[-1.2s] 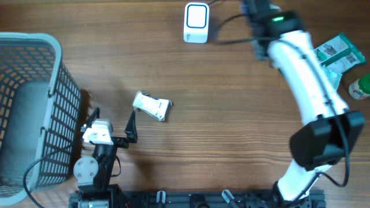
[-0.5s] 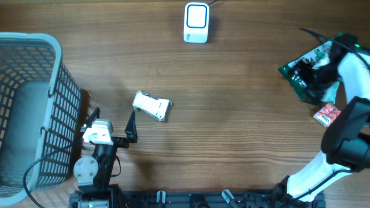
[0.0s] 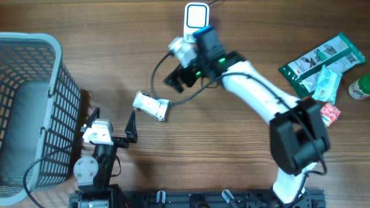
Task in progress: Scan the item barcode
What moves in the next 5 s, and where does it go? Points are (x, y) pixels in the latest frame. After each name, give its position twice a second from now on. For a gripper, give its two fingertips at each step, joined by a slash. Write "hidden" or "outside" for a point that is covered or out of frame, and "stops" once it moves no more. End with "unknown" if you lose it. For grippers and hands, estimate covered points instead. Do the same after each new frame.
white wrapped packet: (152, 106) (151, 106) (151, 106) (177, 92) (192, 83) (191, 82) (193, 77) (194, 82) hidden (202, 2) (196, 7)
robot's right gripper: (165, 82)/(180, 63) (151, 104)/(155, 88) (147, 101)/(148, 100) (187, 77)/(191, 74) (178, 79)/(194, 62) (175, 86)/(185, 75) (182, 76)/(190, 68) (177, 85)/(183, 80) (187, 36)/(192, 28) outside (177, 1)/outside

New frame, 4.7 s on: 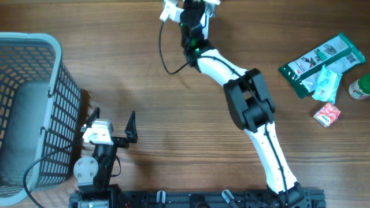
white wrapped packet: (202, 2) (192, 10) (272, 34) (291, 84) (292, 88) stops
robot's right gripper: outside (179, 1)/outside (266, 37)/(270, 33) (295, 72)/(324, 77) (328, 49)/outside (349, 81)/outside (271, 111)/(312, 94) (267, 105)/(301, 98) (268, 106)/(300, 105) stops

